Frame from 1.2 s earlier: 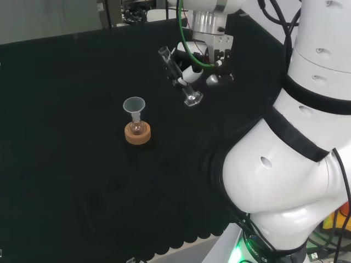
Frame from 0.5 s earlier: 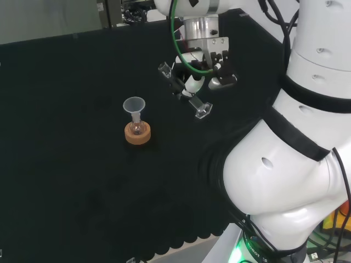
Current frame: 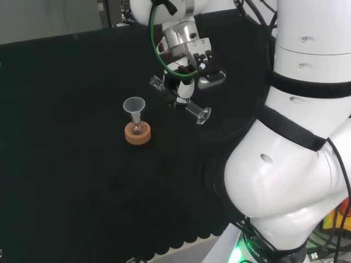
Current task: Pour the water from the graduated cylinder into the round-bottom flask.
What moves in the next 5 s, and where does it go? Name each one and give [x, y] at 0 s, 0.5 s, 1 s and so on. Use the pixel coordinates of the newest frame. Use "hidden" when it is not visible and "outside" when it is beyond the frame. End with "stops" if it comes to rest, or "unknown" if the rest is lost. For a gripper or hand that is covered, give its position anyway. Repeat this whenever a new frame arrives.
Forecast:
clear graduated cylinder: [180, 99] [178, 101] [178, 103] [177, 104] [176, 104] [174, 104] [173, 104] [172, 104] [172, 103] [172, 100] [173, 98]

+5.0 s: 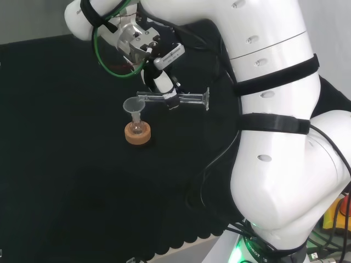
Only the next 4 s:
clear graduated cylinder: [173, 98] [174, 97] [175, 96] [175, 95] [175, 95] [171, 96] [170, 94] [170, 91] [170, 87]
robot's hand: [177, 102] [179, 100] [180, 99] [179, 98] [179, 98] [175, 100] [171, 99] [172, 96] [172, 93]

